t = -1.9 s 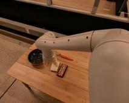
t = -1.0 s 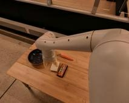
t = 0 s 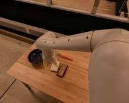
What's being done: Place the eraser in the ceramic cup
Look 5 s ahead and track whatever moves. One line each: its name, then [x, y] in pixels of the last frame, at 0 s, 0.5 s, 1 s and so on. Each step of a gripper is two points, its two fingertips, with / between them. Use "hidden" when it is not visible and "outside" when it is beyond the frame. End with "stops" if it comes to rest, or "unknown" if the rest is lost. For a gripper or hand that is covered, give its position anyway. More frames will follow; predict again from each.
robot's right gripper: [45, 68]/[58, 67] [45, 68]/[58, 67] [45, 68]/[58, 67] [45, 68]/[58, 67] [45, 68]/[58, 66] [48, 61]/[59, 63] [50, 61]/[61, 64] [50, 64]/[62, 64] [55, 65]/[66, 65] [60, 61]/[72, 63] [59, 63]/[70, 68]

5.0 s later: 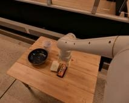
black eraser with orange label: [62, 70] [62, 70] [62, 70] [62, 70] [62, 70] [62, 70] [62, 70] [62, 70] [62, 70] [59, 64] [58, 62]
robot's right gripper: [59, 63]/[70, 68] [59, 69]/[70, 73] [56, 69]/[67, 72] [59, 65]/[70, 68] [60, 65]/[71, 68] [59, 66]/[69, 69] [60, 67]/[70, 70] [61, 68]/[68, 70] [64, 68]/[64, 68] [61, 61]/[62, 62] [57, 57]/[58, 57]

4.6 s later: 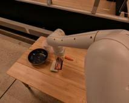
black eraser with orange label: [59, 63] [58, 61] [56, 59] [55, 51] [51, 44] [47, 40] [46, 39] [45, 37] [47, 36] [47, 37] [47, 38]
robot's right gripper: [60, 60]/[61, 60] [58, 57]/[59, 57] [58, 56]/[58, 56] [56, 46]/[57, 46] [53, 42]/[54, 42] [49, 37]/[49, 37] [47, 37]/[48, 37] [46, 35]/[47, 35] [48, 33]/[48, 33] [47, 35]/[48, 35] [45, 35]/[51, 35]

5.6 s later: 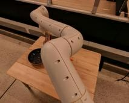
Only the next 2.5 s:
robot's right gripper: [44, 35]/[52, 35] [45, 35]/[52, 35] [45, 35]/[52, 35] [46, 35]/[51, 35] [44, 35]/[52, 35] [42, 35]/[54, 35]

